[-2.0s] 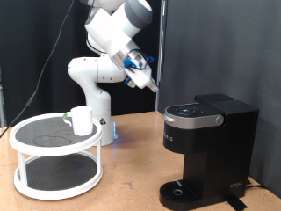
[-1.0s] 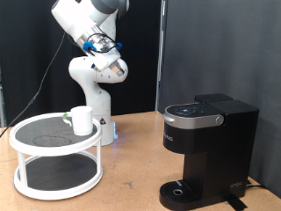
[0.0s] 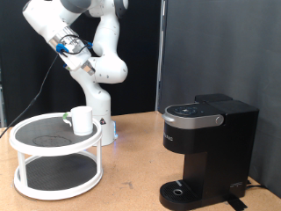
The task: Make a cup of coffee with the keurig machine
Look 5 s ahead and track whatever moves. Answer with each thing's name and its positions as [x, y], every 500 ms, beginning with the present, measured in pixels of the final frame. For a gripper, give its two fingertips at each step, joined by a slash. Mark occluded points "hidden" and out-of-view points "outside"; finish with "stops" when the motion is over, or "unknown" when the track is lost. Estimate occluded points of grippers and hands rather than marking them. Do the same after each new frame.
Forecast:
gripper: [94, 74]/[94, 74] [86, 73]/[86, 73] [70, 72]/[70, 72] [68, 74]/[68, 74] [67, 75]/[67, 75] [68, 87]/[67, 88] [71, 99]/[67, 104] [72, 107]/[67, 114] [71, 111]/[65, 119] [69, 114]/[65, 119] [67, 117]/[67, 117]

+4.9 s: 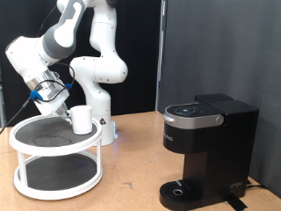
white mug with green-taped handle: [80, 120] [81, 118] [86, 110] [91, 102] [103, 107] [116, 114] [126, 119] [135, 124] [137, 143] [140, 157] [147, 162]
gripper: [67, 116]/[67, 117] [67, 116]/[67, 116] [71, 106]/[71, 106] [77, 100]/[77, 101] [88, 102]/[88, 102] [101, 110]/[101, 110] [116, 116]/[116, 116] [119, 120]/[119, 120] [121, 138]/[121, 138] [125, 151]/[125, 151] [131, 156]/[131, 156]

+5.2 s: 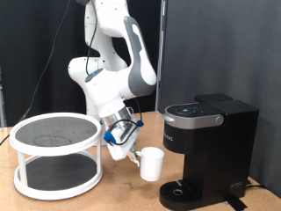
white mug with green-taped handle: [150, 164] [158, 167] [165, 171] [171, 174] [174, 175] [172, 182] stops
gripper: [135, 157]/[135, 157] [143, 160]/[143, 161] [150, 164]/[149, 165] [155, 168]/[155, 168] [159, 169]/[159, 169] [160, 166]/[157, 172] [156, 161]/[153, 173] [146, 155]/[143, 167] [141, 151]/[138, 163] [146, 158]/[143, 171] [155, 159]/[153, 173]

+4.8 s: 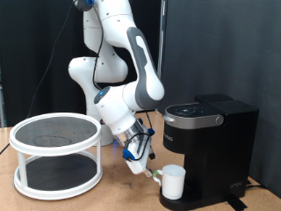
white mug with green-taped handle: [172, 182] [176, 182] [178, 182] stops
gripper: [152, 159]/[150, 172] [158, 160]/[156, 173] [157, 159]/[157, 173] [153, 152]/[153, 166] [150, 143]/[152, 156] [151, 130]/[152, 140] [152, 120]/[155, 130] [158, 100]/[164, 108] [159, 83]/[164, 87] [158, 72]/[162, 74] [160, 66]/[167, 66]

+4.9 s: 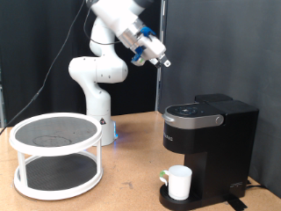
gripper: [161, 67]/[167, 66] [158, 61]/[169, 61] [157, 63]/[170, 63] [169, 61]/[183, 60] [174, 69]/[189, 69] [178, 73]/[195, 74] [178, 81]/[195, 82] [179, 91]/[189, 92] [184, 101]/[184, 101] [187, 107]/[187, 107] [188, 109]/[188, 109]

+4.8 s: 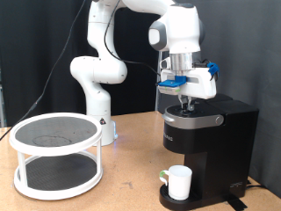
gripper: [188, 109]/[188, 109] [188, 109]/[188, 109] [186, 108]/[186, 108] [179, 109]/[179, 109] [180, 110]/[180, 110] [184, 109]/[184, 109] stops

